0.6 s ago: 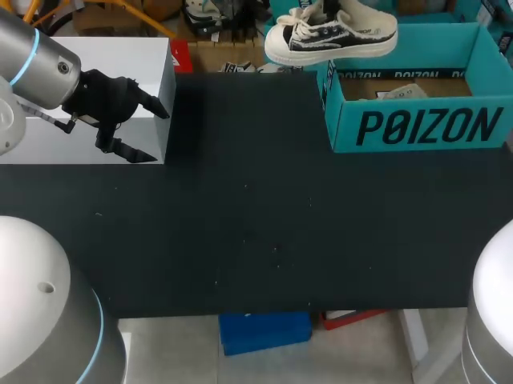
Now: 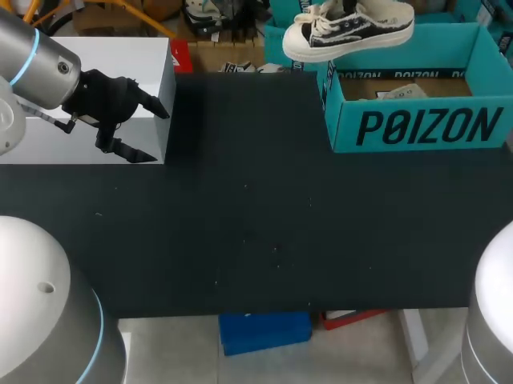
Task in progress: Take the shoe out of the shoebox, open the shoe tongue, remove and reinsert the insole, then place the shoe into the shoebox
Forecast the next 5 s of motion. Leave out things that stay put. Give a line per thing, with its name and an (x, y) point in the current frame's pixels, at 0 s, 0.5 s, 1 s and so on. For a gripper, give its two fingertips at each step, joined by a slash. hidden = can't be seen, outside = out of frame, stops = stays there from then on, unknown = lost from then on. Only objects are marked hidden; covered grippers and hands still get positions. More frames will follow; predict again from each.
black and white canvas sneaker: (349, 30) (377, 29) (397, 34) (400, 45) (400, 55) (400, 65) (398, 77) (396, 85) stops
robot's right gripper: (350, 12)/(350, 11) (379, 7)/(379, 6) (398, 17)/(398, 17) (400, 27)/(400, 27) (403, 41)/(403, 41) (401, 51)/(401, 50) (399, 65)/(398, 64) (397, 73)/(397, 72) (401, 78)/(397, 60) (412, 58)/(410, 39) (412, 38)/(416, 22)

